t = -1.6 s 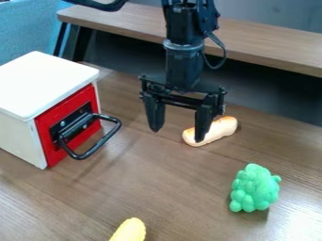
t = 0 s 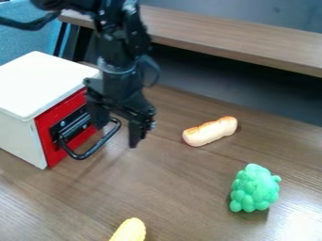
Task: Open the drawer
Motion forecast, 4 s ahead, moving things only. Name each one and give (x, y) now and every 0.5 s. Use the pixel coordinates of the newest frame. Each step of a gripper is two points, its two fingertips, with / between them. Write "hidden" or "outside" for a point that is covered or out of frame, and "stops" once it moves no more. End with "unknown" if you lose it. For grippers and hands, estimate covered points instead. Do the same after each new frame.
red-fronted wooden drawer with black handle: (46, 115) (46, 115) (46, 115) (50, 117) (65, 124) (80, 132) (85, 134) (88, 136) (89, 136)
black robot gripper: (99, 129)/(132, 148) (89, 134)/(119, 152) (89, 145)/(118, 161) (96, 156)/(124, 172) (113, 166)/(142, 185) (131, 175)/(159, 195) (138, 178)/(167, 198) (141, 176)/(172, 197) (145, 150)/(181, 168)

